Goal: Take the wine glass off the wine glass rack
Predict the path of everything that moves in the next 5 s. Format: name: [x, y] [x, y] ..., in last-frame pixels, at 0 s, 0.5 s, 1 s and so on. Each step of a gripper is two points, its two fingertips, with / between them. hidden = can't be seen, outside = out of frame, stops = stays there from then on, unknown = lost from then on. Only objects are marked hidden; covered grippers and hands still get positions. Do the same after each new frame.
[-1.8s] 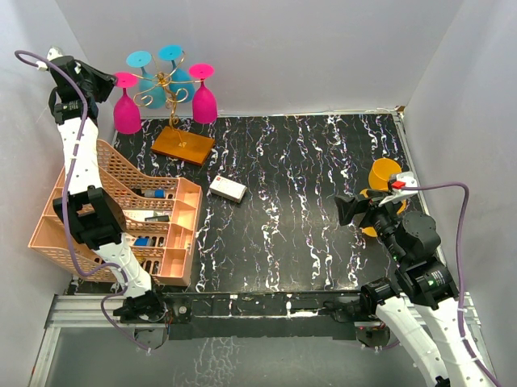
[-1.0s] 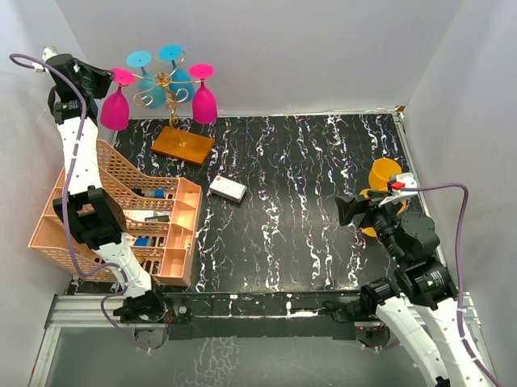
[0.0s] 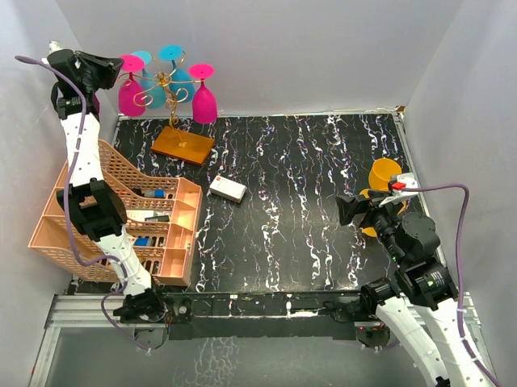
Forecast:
pink wine glass: [132, 89] [128, 92] [138, 88] [172, 72] [213, 78] [245, 122] [268, 146] [286, 149] [306, 153] [330, 164] [342, 181]
robot's left gripper: [120, 61]/[120, 60] [123, 67]/[124, 66] [102, 72]/[103, 71] [107, 40]/[107, 39] [206, 65]/[206, 65] [234, 115]/[233, 114] [236, 124]/[235, 124] [240, 123]/[234, 121] [252, 134]/[240, 131] [243, 137]/[249, 134] [233, 145]/[246, 143]
robot's right gripper: [337, 195]/[368, 190] [337, 195]/[368, 190] [337, 196]/[367, 190] [335, 196]/[365, 190] [316, 190]/[342, 185] [291, 174]/[307, 174] [285, 151]/[285, 151] [296, 157]/[296, 156] [316, 156]/[316, 156] [325, 166]/[326, 166] [331, 176]/[332, 176]

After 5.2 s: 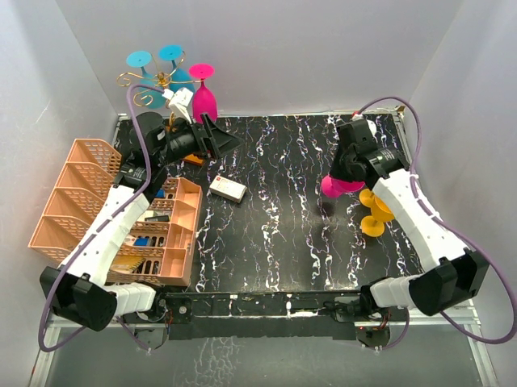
robot's left gripper: [228, 140]/[243, 140] [228, 143]/[244, 144] [226, 143]/[244, 145] [225, 143]/[243, 145] [226, 141]/[244, 143] [218, 132]/[240, 132] [195, 99]/[222, 89] [183, 79]/[199, 68] [185, 74]/[199, 65] [188, 71]/[199, 66] [191, 71]/[200, 66]
robot's right gripper: [334, 174]/[336, 174] [344, 176]/[346, 176] [342, 176]/[344, 177] [341, 178]/[344, 179] [336, 163]/[354, 168] [330, 172]/[359, 173] [327, 180]/[355, 180] [328, 189]/[355, 188] [329, 190]/[356, 189] [332, 188]/[360, 187] [332, 188]/[361, 187]

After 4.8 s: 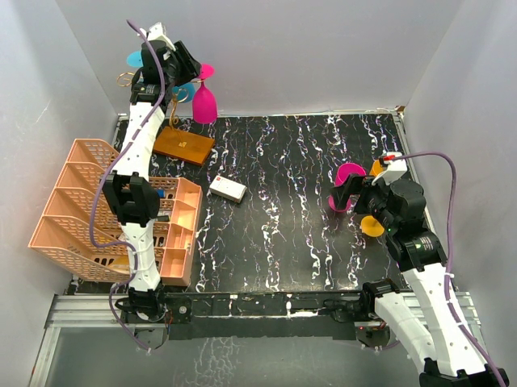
pink wine glass: [204, 98] [203, 98] [196, 95] [194, 94] [192, 92] [192, 92] [195, 90] [196, 93] [192, 90] [187, 87] [190, 80]
robot's left gripper: [190, 71]/[200, 66] [193, 70]/[198, 68] [194, 65]/[196, 65] [195, 65]/[196, 64] [188, 63]/[189, 62] [190, 65]/[191, 64] [193, 64]/[193, 63] [193, 66]/[194, 65] [188, 65]/[188, 65] [177, 58]/[177, 57] [180, 51]/[181, 50]

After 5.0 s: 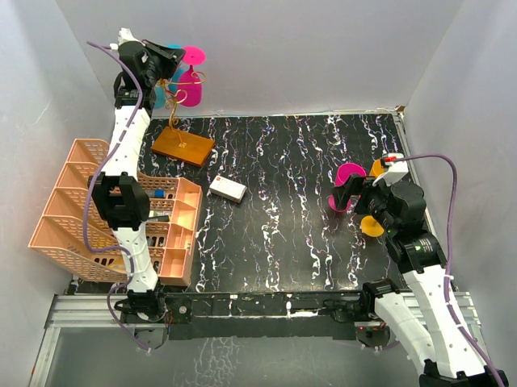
pink wine glass: [190, 80] [202, 81] [224, 98] [260, 116] [279, 131] [298, 146] [310, 158] [324, 160] [331, 155] [321, 184] [332, 208]
robot's left gripper: [181, 52]/[181, 51] [196, 54]/[197, 53] [219, 70]/[220, 69] [259, 90]/[259, 90] [271, 111]/[271, 110] [270, 118]/[269, 118] [273, 119]/[272, 118] [280, 126]/[270, 122] [249, 125]/[234, 116] [229, 124]/[225, 116] [228, 132]/[230, 124]
robot's right gripper: [333, 188]/[362, 187] [333, 187]/[362, 187] [325, 189]/[351, 189] [306, 175]/[320, 178] [316, 169]/[316, 168] [328, 172]/[325, 163] [331, 175]/[330, 173] [335, 180]/[335, 179] [343, 166]/[344, 165] [319, 192]/[320, 192] [326, 212]/[327, 212]

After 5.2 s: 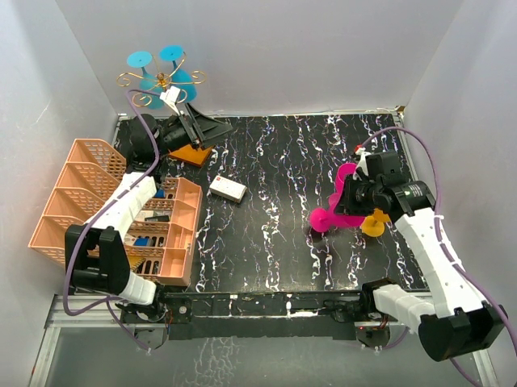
pink wine glass: [343, 214] [351, 214] [354, 215] [354, 215] [353, 215] stops
robot's left gripper: [227, 134]/[231, 126] [221, 134]/[231, 127] [217, 137]/[229, 131] [216, 140]/[229, 134] [217, 139]/[231, 134] [217, 139]/[231, 133] [214, 134]/[229, 129] [198, 112]/[219, 108] [174, 91]/[203, 85] [143, 79]/[167, 62] [141, 71]/[154, 53]
robot's right gripper: [336, 211]/[337, 211] [344, 210]/[345, 210] [345, 209]/[347, 209] [345, 209]/[346, 209] [346, 209]/[348, 209] [341, 207]/[349, 207] [333, 190]/[353, 190] [322, 180]/[349, 178] [318, 186]/[345, 178] [322, 195]/[351, 183] [319, 197]/[348, 185]

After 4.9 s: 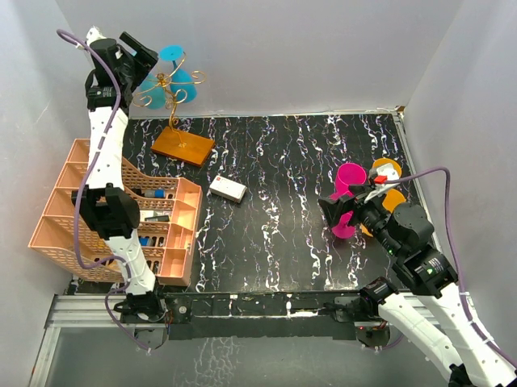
blue wine glass: [149, 83] [149, 83] [149, 83] [148, 83] [143, 82] [138, 81] [146, 77] [151, 76] [152, 77] [147, 76] [142, 79]
robot's left gripper: [141, 72]/[155, 54] [141, 70]/[147, 55] [138, 72]/[140, 59] [137, 69]/[138, 59] [136, 67]/[137, 63] [135, 59]/[135, 58] [140, 50]/[140, 49] [150, 55]/[150, 54] [149, 56]/[149, 55] [145, 58]/[145, 57] [129, 57]/[129, 56]
robot's right gripper: [319, 198]/[348, 185] [321, 197]/[351, 186] [327, 194]/[357, 184] stops

